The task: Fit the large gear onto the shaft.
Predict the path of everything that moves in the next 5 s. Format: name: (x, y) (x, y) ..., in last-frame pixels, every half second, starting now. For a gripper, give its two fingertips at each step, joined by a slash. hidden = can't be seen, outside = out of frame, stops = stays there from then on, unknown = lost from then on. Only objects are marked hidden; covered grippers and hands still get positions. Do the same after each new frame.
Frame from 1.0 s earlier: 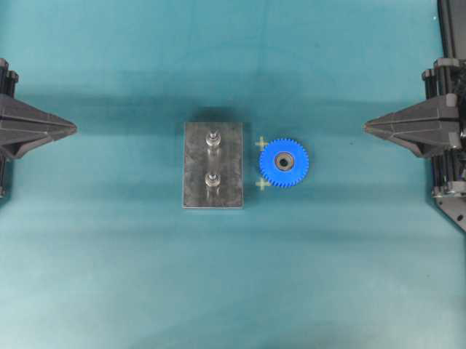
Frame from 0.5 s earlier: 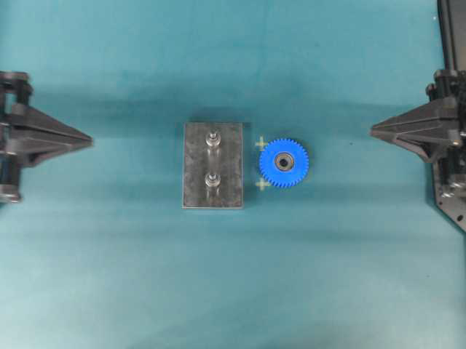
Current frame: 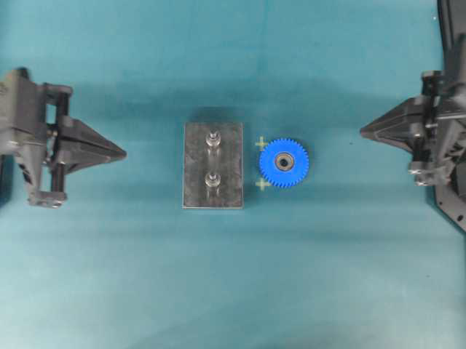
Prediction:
large blue gear: (284, 162) (284, 162) (284, 162) (284, 162) (284, 162) (284, 160) (283, 153) (248, 131) (221, 133) (213, 134) (214, 133)
robot's left gripper: (124, 153)/(124, 155) (134, 159)/(134, 160) (132, 163)/(132, 165) stops
robot's right gripper: (367, 132)/(367, 132) (342, 130)/(342, 130) (302, 151)/(315, 111) (283, 154)/(296, 117) (285, 161)/(297, 124) (285, 162)/(295, 130) (290, 152)/(296, 133) (252, 122)/(260, 101) (221, 126)/(228, 105) (216, 126)/(222, 105) (218, 124)/(223, 102)

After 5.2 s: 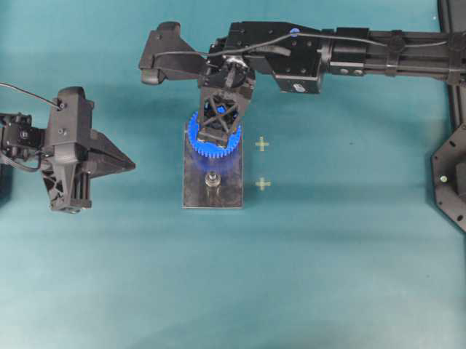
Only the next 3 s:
robot's right gripper: (218, 125)/(223, 104) (214, 127)/(222, 99) (207, 134)/(215, 106) (202, 140)/(209, 111) (209, 130)/(217, 99) (251, 131)/(258, 98) (281, 150)/(286, 117)

